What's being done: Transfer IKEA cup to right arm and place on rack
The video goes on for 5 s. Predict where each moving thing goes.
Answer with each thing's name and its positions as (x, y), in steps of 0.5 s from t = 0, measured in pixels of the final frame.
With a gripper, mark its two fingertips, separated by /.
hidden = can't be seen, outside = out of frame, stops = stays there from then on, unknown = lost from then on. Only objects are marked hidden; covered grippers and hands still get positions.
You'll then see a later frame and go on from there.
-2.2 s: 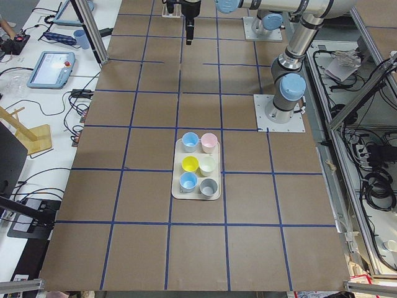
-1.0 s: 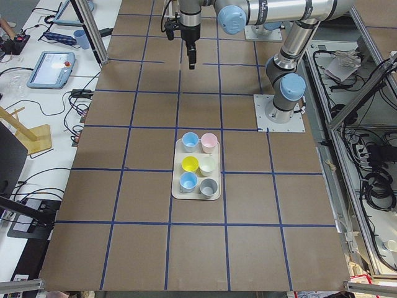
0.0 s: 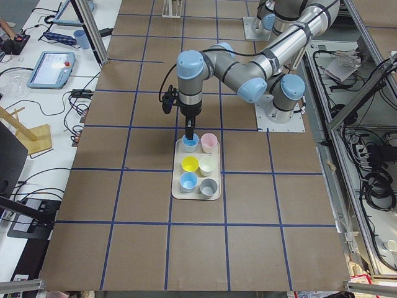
grey plastic cup: (208, 188) hidden hidden hidden hidden hidden hidden hidden (196, 102) (190, 80) (180, 47)
robot's left gripper: (190, 139)/(192, 122) (195, 181)/(199, 162) (202, 201)/(206, 181) (201, 207)/(205, 187) (202, 206)/(206, 187) (204, 200)/(204, 195) (205, 197)/(205, 196) (211, 184)/(211, 183) (200, 131)/(200, 130) (186, 80)/(186, 80) (176, 52)/(177, 52)
robot's right gripper: outside outside outside outside outside outside outside outside outside outside/(189, 2) outside/(192, 6)

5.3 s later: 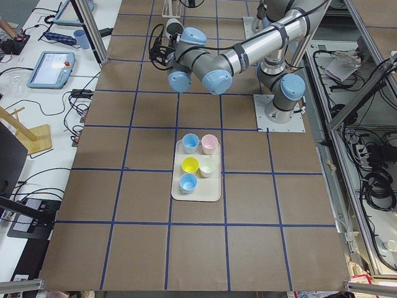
grey plastic cup: (174, 29) (178, 15) (180, 13) (182, 11) (184, 10) (185, 7) (185, 7) (184, 7) (183, 7) (180, 5) (177, 4)
robot's left gripper: (172, 39)/(172, 38) (176, 23)/(176, 22) (181, 24)/(181, 23) (183, 21)/(183, 20) (183, 19)/(183, 18) (184, 17)/(184, 16) (184, 17)/(184, 16) (186, 20)/(185, 9) (184, 24)/(183, 6) (184, 24)/(183, 6) (183, 18)/outside

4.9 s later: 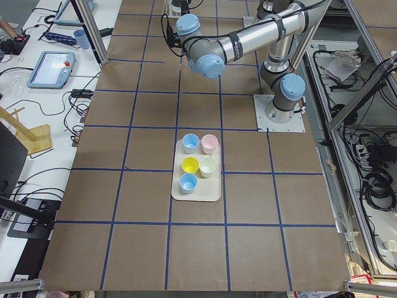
robot's left gripper: (184, 20)/(182, 1) (185, 13)/outside (191, 5)/outside (200, 19)/(209, 0) (200, 36)/(207, 17) (199, 43)/(203, 24) (197, 42)/(197, 27) (189, 36)/(188, 22) (190, 35)/(189, 21) (188, 38)/(188, 25) (188, 41)/(188, 28)
robot's right gripper: outside/(185, 5) outside/(189, 6) outside/(191, 1) outside outside outside outside outside outside outside outside

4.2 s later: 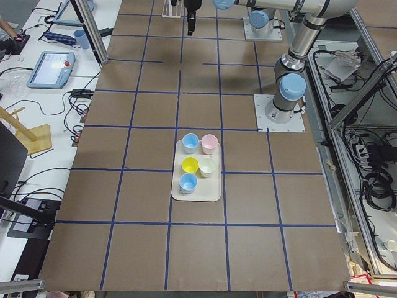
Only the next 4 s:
robot's left gripper: (190, 36)/(189, 22) (188, 39)/(187, 26) stops

